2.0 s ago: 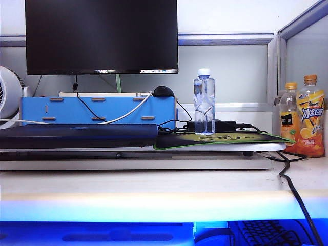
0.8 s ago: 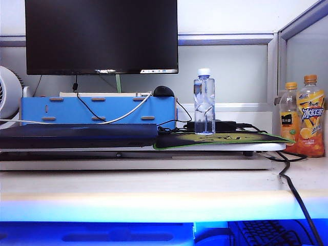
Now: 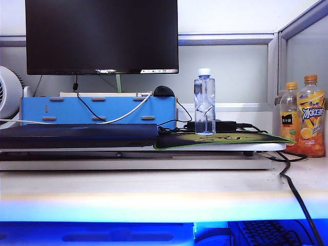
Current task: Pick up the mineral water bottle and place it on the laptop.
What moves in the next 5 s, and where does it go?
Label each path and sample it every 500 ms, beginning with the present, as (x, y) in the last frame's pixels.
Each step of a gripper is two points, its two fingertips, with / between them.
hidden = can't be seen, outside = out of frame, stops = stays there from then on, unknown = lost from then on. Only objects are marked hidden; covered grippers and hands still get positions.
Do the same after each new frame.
clear mineral water bottle: (204, 102) (204, 102) (204, 102) (204, 102) (205, 102) (205, 102) (199, 99) (160, 83) (121, 67) (106, 75) (106, 88)
robot's right gripper: outside (237, 14)/(238, 16) (213, 64)/(243, 60) (195, 90)/(223, 88) (193, 96)/(219, 93) (192, 98)/(218, 95) (199, 104)/(209, 103) (172, 55)/(181, 56) (103, 47)/(113, 51) (95, 77)/(105, 80) (85, 85)/(112, 91)

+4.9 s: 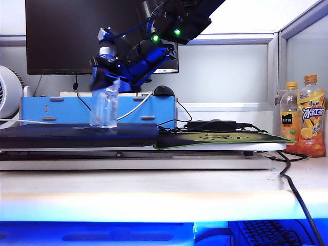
robot's right gripper: (90, 88)/(107, 92) (84, 67)/(110, 73) outside outside outside outside outside outside outside stops

